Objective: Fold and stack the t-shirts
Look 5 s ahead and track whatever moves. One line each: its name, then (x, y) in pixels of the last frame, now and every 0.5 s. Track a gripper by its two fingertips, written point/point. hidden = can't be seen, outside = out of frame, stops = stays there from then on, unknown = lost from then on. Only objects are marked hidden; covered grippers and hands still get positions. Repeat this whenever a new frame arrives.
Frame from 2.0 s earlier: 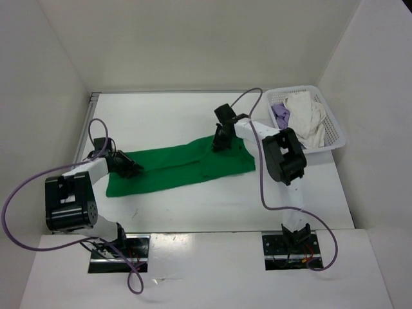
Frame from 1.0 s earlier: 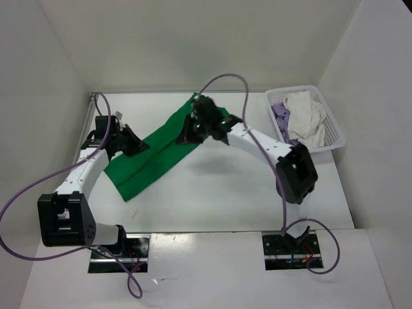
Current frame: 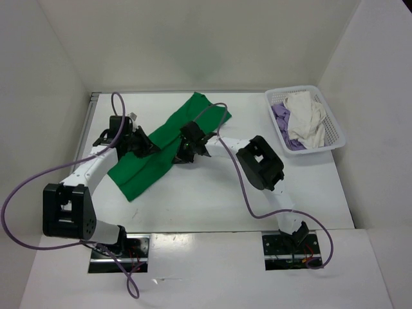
green t-shirt: (167, 147) (194, 146) (195, 145) (195, 145) (200, 146) (202, 147) (202, 147) (202, 149) (203, 154) (202, 143) (202, 142)
robot's left gripper: (160, 150)/(160, 150) (162, 146)/(166, 143) (155, 171)/(163, 167) (151, 180)/(159, 175) (158, 186)/(165, 182) (167, 198)/(174, 195) (166, 192)/(171, 189) (172, 196)/(172, 196) (174, 193)/(174, 193) (180, 148)/(180, 148) (177, 143)/(180, 141)
robot's right gripper: (174, 162)/(174, 162) (212, 156)/(212, 156) (213, 179)/(221, 181) (195, 199)/(200, 202) (213, 194)/(215, 195) (216, 203)/(223, 206) (213, 202)/(217, 205) (216, 207)/(216, 207) (229, 202)/(229, 202) (225, 150)/(225, 150) (227, 144)/(229, 145)

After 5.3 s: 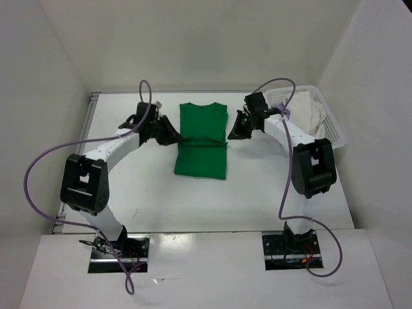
green t-shirt: (202, 141) (202, 141) (200, 143) (200, 144) (200, 144) (201, 148) (204, 161) (207, 148) (207, 140) (206, 141) (203, 149)
robot's left gripper: (181, 141)/(183, 139) (183, 171)/(185, 170) (176, 172)/(181, 169) (172, 181)/(177, 177) (175, 179)/(177, 178) (174, 180)/(174, 180) (170, 181)/(170, 181) (187, 130)/(187, 130) (178, 121)/(184, 116) (200, 139)/(203, 137) (185, 171)/(191, 168)
robot's right gripper: (228, 138)/(228, 138) (201, 155)/(201, 155) (203, 129)/(203, 129) (220, 171)/(224, 172) (219, 179)/(223, 181) (220, 185)/(220, 185) (225, 183)/(225, 183) (232, 135)/(232, 135) (227, 119)/(231, 121) (218, 140)/(218, 140) (217, 166)/(217, 166)

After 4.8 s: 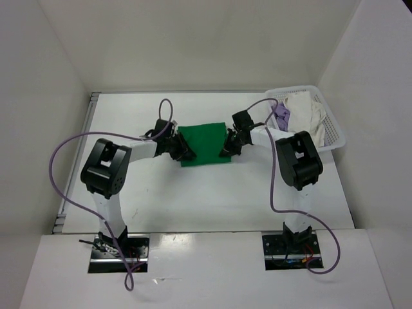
green t-shirt: (204, 144) (200, 155) (198, 160) (197, 158) (192, 147) (162, 124) (108, 114) stops
robot's left gripper: (192, 158)/(195, 156) (178, 162)/(186, 156) (175, 152)/(181, 147) (159, 149)/(167, 143) (180, 155)/(180, 155) (143, 120)/(143, 120) (112, 140)/(119, 125) (163, 132)/(166, 130) (184, 164)/(190, 161) stops
robot's right gripper: (220, 156)/(220, 156) (216, 162)/(216, 162) (207, 145)/(207, 145) (203, 138)/(208, 140) (209, 120)/(216, 124) (223, 144)/(229, 148) (224, 150)/(230, 154) (254, 113)/(254, 113) (307, 120)/(317, 130) (299, 125)/(306, 132) (300, 130)/(300, 130)

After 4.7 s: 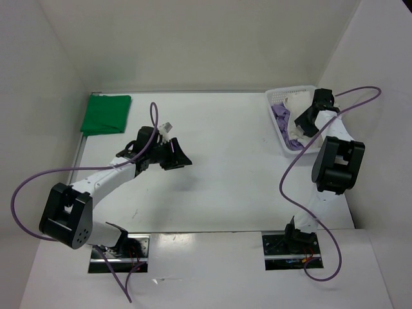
white t-shirt: (306, 119) (307, 118) (305, 100) (219, 112) (178, 166) (178, 169) (178, 165) (177, 155) (180, 147) stops
robot's left gripper: (184, 165)/(191, 163) (185, 162)/(192, 159) (180, 141)/(187, 137) (156, 139)/(163, 132) (134, 130)/(142, 121) (131, 160)/(143, 150) (136, 168)/(141, 163) (144, 135)/(144, 135) (130, 140)/(141, 128) (122, 166)/(127, 158) (119, 172)/(124, 163)
robot's right gripper: (298, 126)/(305, 133) (306, 121)/(306, 121) (308, 36)/(308, 36) outside (222, 99)/(222, 99) (238, 131)/(240, 133) (229, 154)/(236, 158) (223, 144)/(229, 147) (224, 117)/(228, 120) (162, 150)/(169, 149) (153, 163)/(162, 159)

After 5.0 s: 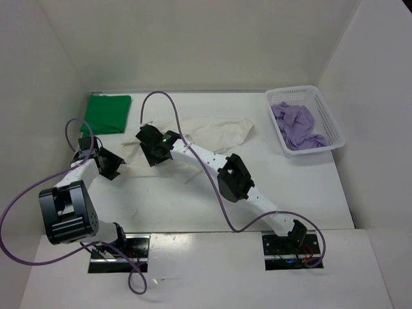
white t-shirt: (182, 147) (182, 147) (183, 147) (197, 144) (204, 152) (196, 160) (195, 161) (195, 161) (195, 161) (194, 157) (193, 142)
robot's left gripper: (119, 172)/(124, 163) (118, 174)/(124, 164) (122, 167)/(122, 167) (121, 139)/(121, 139) (121, 134)/(121, 134) (127, 149)/(129, 147) (124, 149)/(129, 145) (117, 174)/(121, 167) (119, 171)/(121, 167) (121, 167)/(121, 167) (112, 101)/(112, 101)
robot's right gripper: (153, 163)/(162, 159) (156, 168)/(161, 165) (182, 158)/(182, 158) (252, 140)/(252, 140) (252, 181)/(252, 181) (255, 184)/(255, 184) (254, 184)/(254, 184) (251, 182)/(251, 182) (251, 183)/(251, 183) (250, 182)/(250, 182) (265, 107)/(265, 107)

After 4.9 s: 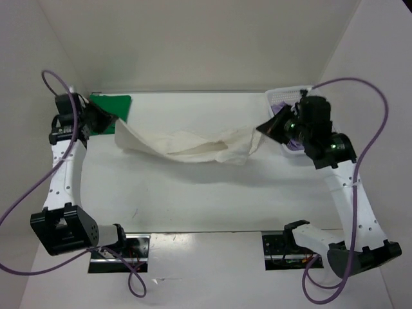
white t-shirt: (190, 144) (207, 132) (196, 135) (193, 73) (200, 121) (202, 139) (203, 137) (202, 132) (202, 128) stops
robot's left gripper: (117, 118)/(117, 118) (88, 54)/(88, 54) (111, 83)/(111, 83) (86, 37)/(86, 37) (110, 111)/(110, 111) (121, 169)/(121, 169) (122, 161)/(122, 161) (125, 143)/(125, 143) (127, 136)/(127, 136) (117, 142)/(119, 136) (124, 164)/(127, 159)
robot's right gripper: (257, 129)/(257, 129) (319, 35)/(319, 35) (262, 44)/(262, 44) (280, 2)/(280, 2) (260, 131)/(260, 131) (262, 186)/(262, 186) (258, 171)/(258, 171) (259, 128)/(259, 128) (257, 115)/(257, 115) (256, 110)/(261, 114) (273, 151)/(273, 151)

